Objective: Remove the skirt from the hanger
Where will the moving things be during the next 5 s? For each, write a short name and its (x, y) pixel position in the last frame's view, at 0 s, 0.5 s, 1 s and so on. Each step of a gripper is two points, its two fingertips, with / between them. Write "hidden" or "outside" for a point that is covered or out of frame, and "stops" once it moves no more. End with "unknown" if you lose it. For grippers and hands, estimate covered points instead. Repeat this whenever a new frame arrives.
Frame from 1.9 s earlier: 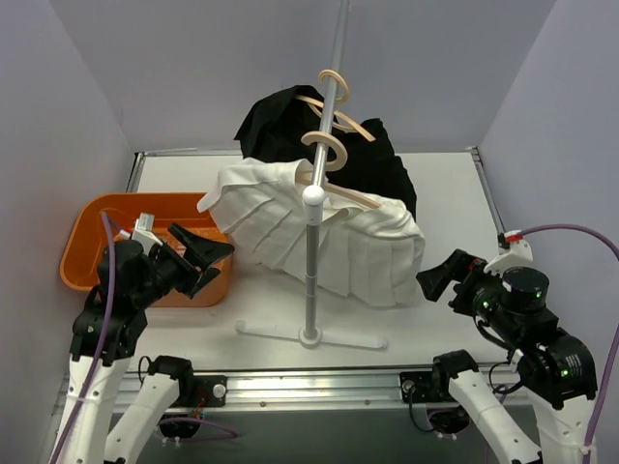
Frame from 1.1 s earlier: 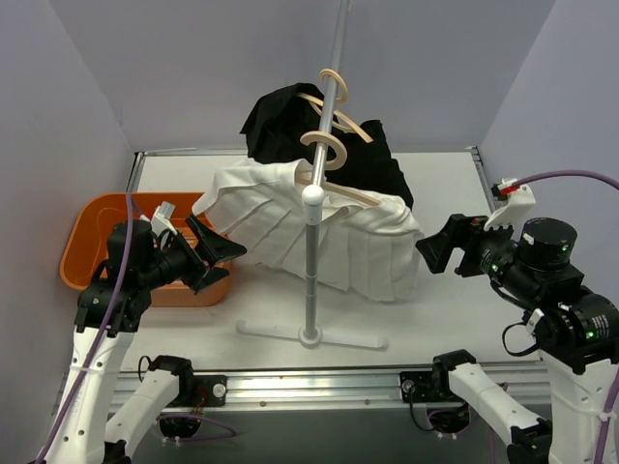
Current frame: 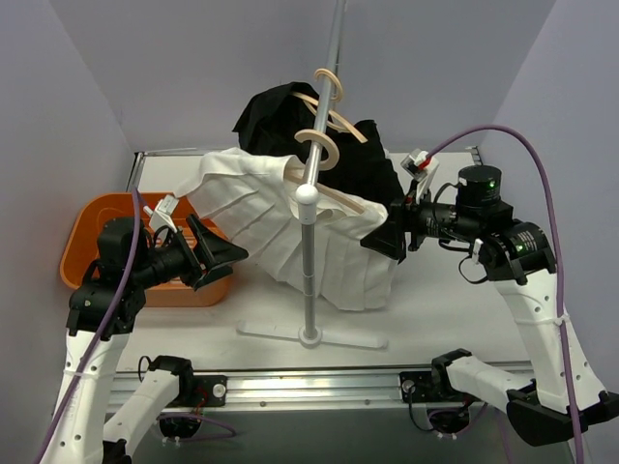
white pleated skirt: (294, 224) (282, 217) (283, 209) (288, 215) (294, 216) (306, 216) (319, 221) (321, 227) (323, 230) (338, 236) (350, 243)
beige plastic hanger: (309, 184) (305, 182) (304, 171) (305, 175) (308, 178) (312, 173) (317, 174) (317, 174) (319, 174) (331, 179) (341, 181)
black pleated skirt: (322, 164) (326, 171) (331, 180) (333, 183) (327, 178) (328, 177) (325, 173) (323, 171) (317, 169) (324, 171) (325, 169)
robot's left gripper: (233, 267)/(248, 250) (232, 269)/(247, 253) (231, 267)/(245, 251) (234, 261)/(244, 248) (226, 247)/(241, 234) (229, 230)/(242, 220) (231, 225)/(245, 215) (233, 222)/(245, 212) (235, 221)/(246, 211) (237, 219)/(248, 209) (237, 215)/(249, 206)
robot's right gripper: (361, 237)/(373, 223) (355, 231)/(365, 218) (352, 220)/(353, 219) (357, 225)/(358, 224) (362, 225)/(362, 224) (367, 214)/(368, 213) (375, 214)/(376, 213) (375, 214)/(376, 213) (377, 213)/(378, 212) (392, 218)/(393, 217) (400, 222)/(401, 222)

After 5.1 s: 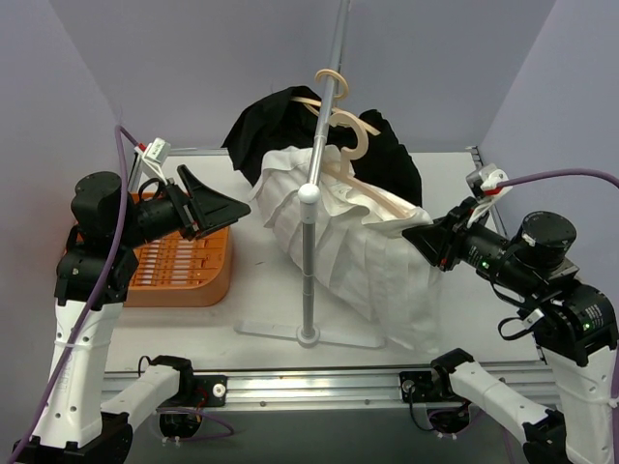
white pleated skirt: (353, 245) (369, 266) (344, 276) (321, 276) (316, 268) (309, 271) (310, 273) stops
beige plastic hanger: (344, 182) (356, 201) (325, 214) (290, 219) (282, 212) (269, 220) (269, 221) (271, 221) stops
robot's left gripper: (238, 214)/(250, 205) (232, 206)/(247, 195) (243, 213)/(253, 192) (247, 202)/(252, 176) (250, 199)/(254, 173) (248, 192)/(251, 167) (260, 187)/(262, 164) (264, 179)/(264, 171) stops
robot's right gripper: (403, 224)/(404, 224) (411, 244)/(412, 243) (375, 241)/(376, 240) (340, 240)/(341, 240) (339, 234)/(340, 233) (325, 244)/(326, 243) (323, 247)/(323, 246) (324, 246)/(325, 245) (319, 242)/(335, 227) (313, 233)/(318, 228) (322, 229)/(322, 229)

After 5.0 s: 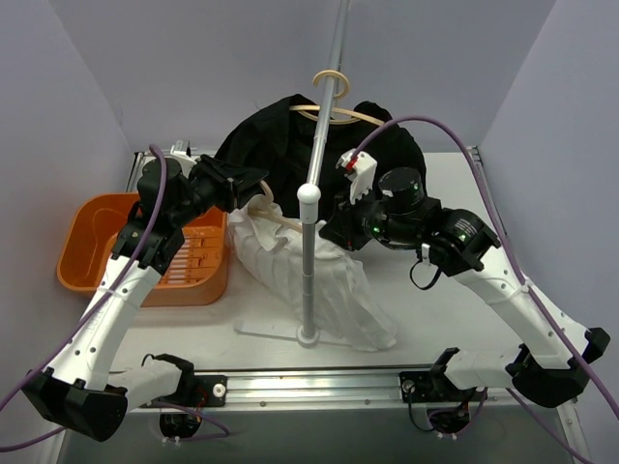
white pleated skirt: (309, 277) (317, 271) (314, 267) (316, 267) (310, 270) (306, 267) (293, 260) (275, 251) stops
beige plastic hanger: (274, 221) (285, 215) (281, 212) (280, 214) (281, 217) (284, 221) (285, 229) (284, 238) (288, 238) (292, 239) (297, 240)
robot's left gripper: (266, 177)/(267, 169) (266, 164)/(267, 156) (267, 158)/(269, 150) (263, 161)/(265, 153) (263, 160)/(265, 153) (263, 161)/(265, 153) (264, 162)/(269, 156) (273, 171)/(278, 165) (279, 170)/(284, 165) (288, 172)/(293, 166) (282, 181)/(304, 158)
robot's right gripper: (320, 229)/(320, 229) (352, 246)/(352, 246) (347, 247)/(347, 247) (338, 231)/(338, 231) (343, 265)/(343, 265) (355, 274)/(355, 274) (345, 261)/(359, 251) (320, 251)/(334, 241) (315, 260)/(327, 250) (317, 259)/(322, 255) (326, 259)/(326, 259)

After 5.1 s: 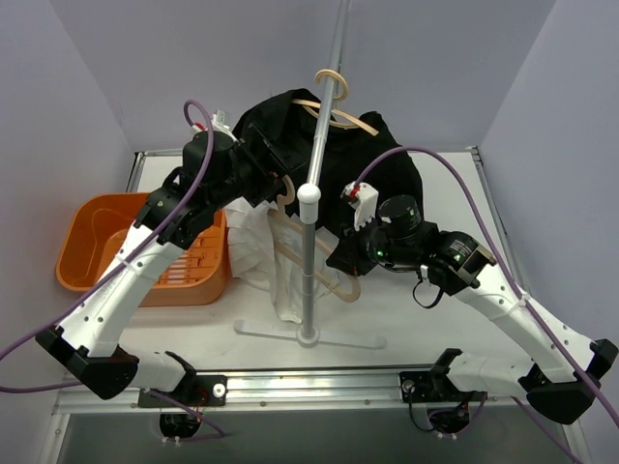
white pleated skirt: (276, 253) (276, 253) (277, 253) (277, 253) (277, 253) (275, 250) (273, 245) (262, 231) (195, 184) (133, 180) (121, 175)
beige plastic hanger: (299, 241) (300, 236) (302, 234) (302, 234) (302, 234) (306, 235) (311, 238) (350, 243) (370, 253) (372, 259) (369, 261)
robot's left gripper: (281, 181)/(304, 157) (224, 185)/(254, 171) (224, 224)/(262, 216) (229, 224)/(268, 219) (239, 223)/(275, 219) (251, 223)/(263, 222) (236, 208)/(236, 208) (211, 167)/(211, 167) (158, 96)/(158, 96) (77, 93)/(77, 93) (62, 79)/(62, 79)
robot's right gripper: (327, 259)/(327, 259) (328, 257)/(329, 257) (328, 253)/(329, 253) (327, 254)/(328, 254) (327, 254)/(327, 254) (330, 254)/(330, 254) (343, 258)/(343, 258) (393, 273)/(393, 273) (415, 282)/(415, 282) (411, 286)/(411, 286) (409, 287)/(409, 287)

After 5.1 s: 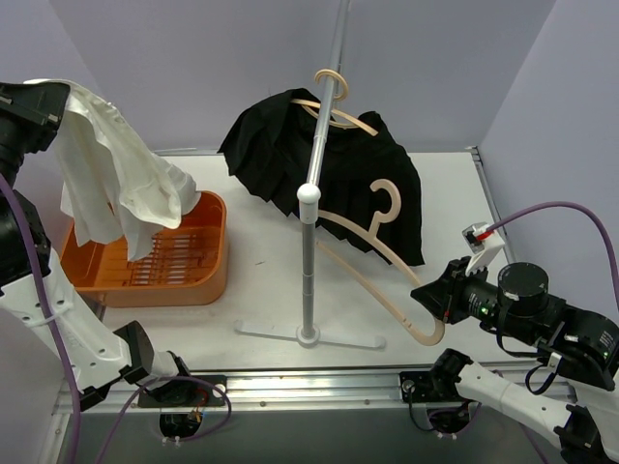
white pleated skirt: (119, 174) (130, 206) (150, 226) (164, 230) (172, 242) (175, 246) stops
beige plastic hanger: (368, 262) (364, 258) (362, 251) (363, 242) (362, 228) (360, 216) (350, 199) (338, 193) (342, 192) (341, 195) (329, 196)
black pleated skirt: (326, 172) (326, 172) (325, 172) (324, 171) (324, 171) (323, 171) (321, 169) (327, 175) (334, 182) stops
robot's left gripper: (63, 82)/(63, 82) (75, 109)/(75, 109) (113, 150)/(113, 150) (164, 181)/(164, 181) (169, 211)/(169, 211) (186, 266)/(187, 263) (179, 242)/(188, 211) (181, 227)/(187, 193) (179, 189)/(192, 157) (221, 183)/(248, 162) (228, 195)/(260, 183)
robot's right gripper: (409, 287)/(409, 287) (402, 285)/(402, 285) (397, 274)/(397, 274) (403, 274)/(404, 274) (396, 253)/(397, 252) (402, 240)/(402, 240) (390, 223)/(390, 223) (371, 214)/(371, 214) (387, 216)/(387, 216) (383, 215)/(384, 215) (368, 228)/(382, 220)

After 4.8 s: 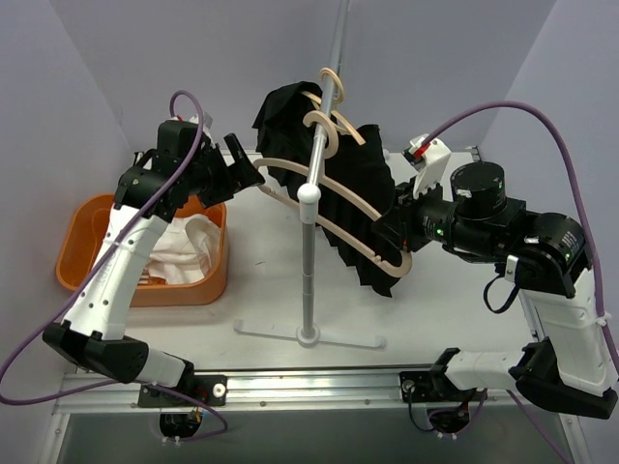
beige plastic hanger: (330, 201) (327, 187) (317, 186) (317, 186) (323, 185) (323, 186) (320, 188) (324, 188) stops
black pleated skirt: (335, 185) (332, 180) (330, 178) (326, 175) (330, 174) (344, 178) (352, 181) (352, 184) (360, 187) (371, 182) (359, 175)
beige plastic hanger: (331, 112) (332, 112) (331, 112) (329, 111) (330, 108) (332, 105) (330, 103) (330, 102) (333, 103) (338, 100) (339, 96)
robot's left gripper: (233, 193)/(263, 178) (234, 200)/(266, 193) (237, 219)/(269, 214) (231, 226)/(264, 222) (230, 234)/(262, 230) (231, 235)/(263, 228) (233, 231)/(265, 223) (232, 234)/(262, 225) (236, 236)/(266, 224) (236, 235)/(266, 224) (241, 233)/(271, 222)
robot's right gripper: (371, 222)/(371, 221) (372, 204)/(396, 195) (382, 173)/(413, 168) (371, 177)/(390, 171) (381, 170)/(387, 167) (387, 161)/(393, 157) (389, 151)/(395, 147) (391, 145)/(397, 142) (399, 132)/(406, 129) (404, 114)/(404, 114) (383, 150)/(386, 149)

